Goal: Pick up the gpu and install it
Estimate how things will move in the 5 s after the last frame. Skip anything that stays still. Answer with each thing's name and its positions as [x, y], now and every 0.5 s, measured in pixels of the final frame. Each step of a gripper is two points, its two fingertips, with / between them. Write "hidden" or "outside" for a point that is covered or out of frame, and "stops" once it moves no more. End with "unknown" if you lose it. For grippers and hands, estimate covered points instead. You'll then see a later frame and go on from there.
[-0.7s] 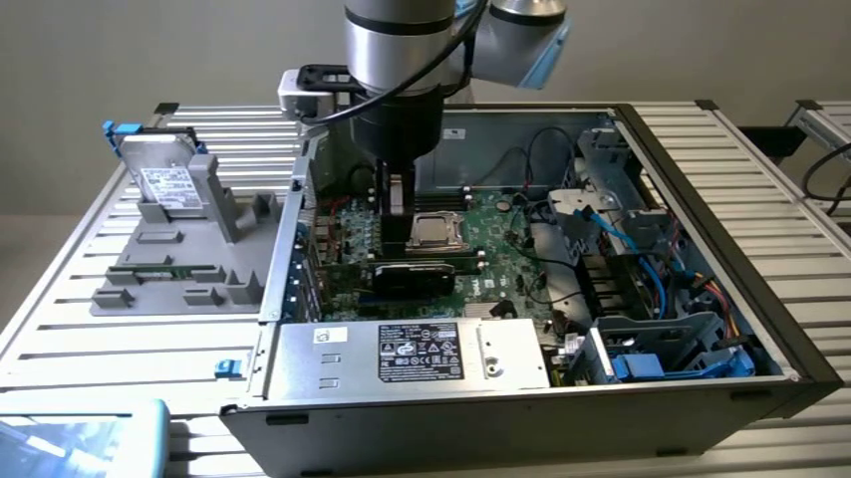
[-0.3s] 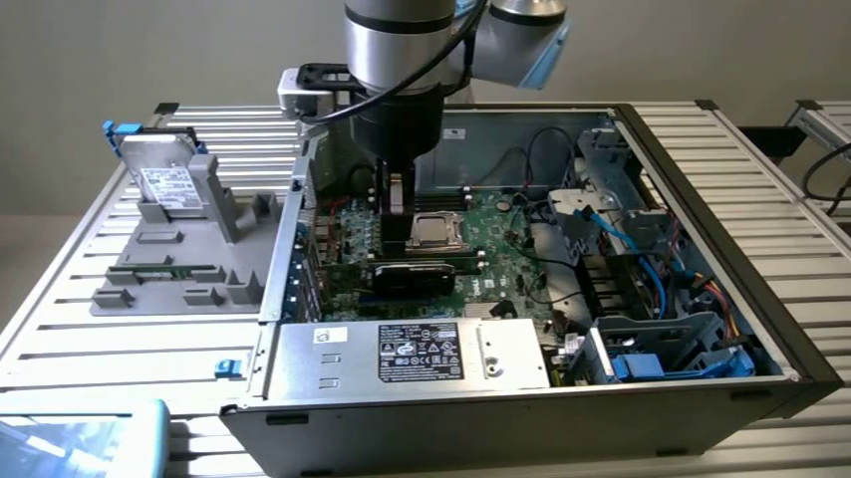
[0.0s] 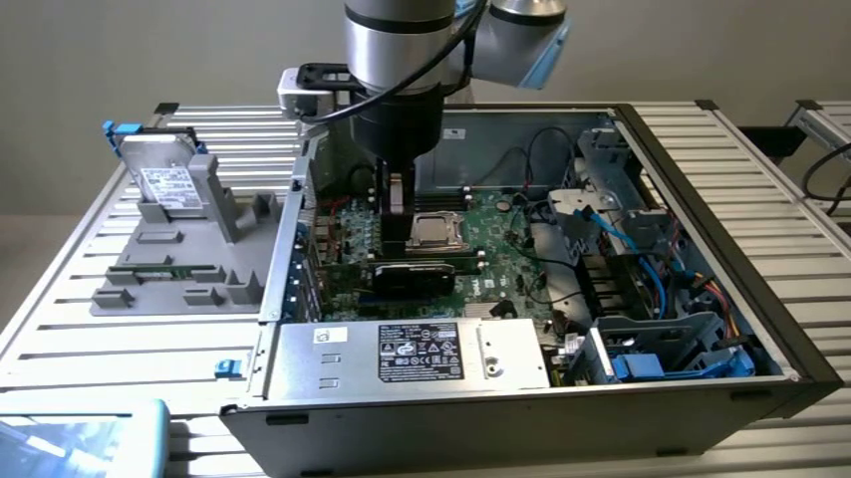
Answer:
gripper: [392, 227]/[392, 249] [392, 227]/[392, 249] [392, 233]/[392, 243] [390, 238]/[390, 240] [376, 244]/[376, 245] [374, 249]/[374, 250] [373, 253]/[373, 254] [373, 256]/[373, 257] stops

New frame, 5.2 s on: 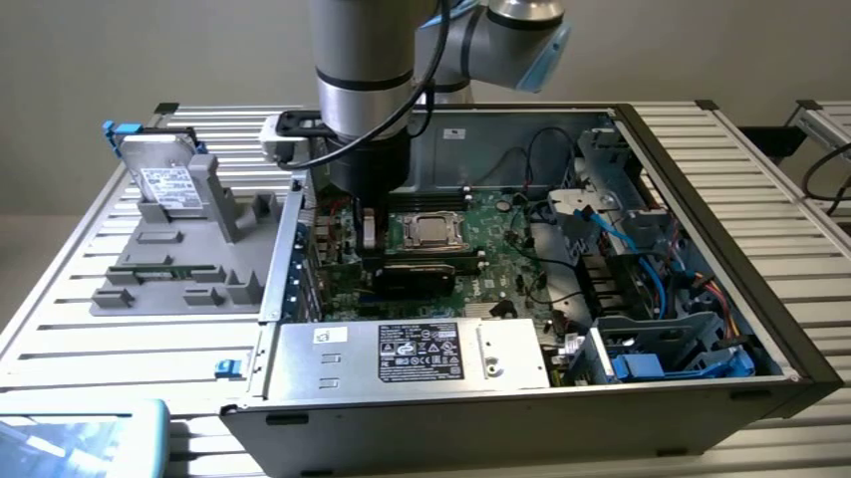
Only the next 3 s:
gripper: [373, 263]/[373, 264] [373, 260]/[373, 262] [381, 252]/[381, 253] [398, 253]/[398, 254] [398, 257]/[398, 259] stops

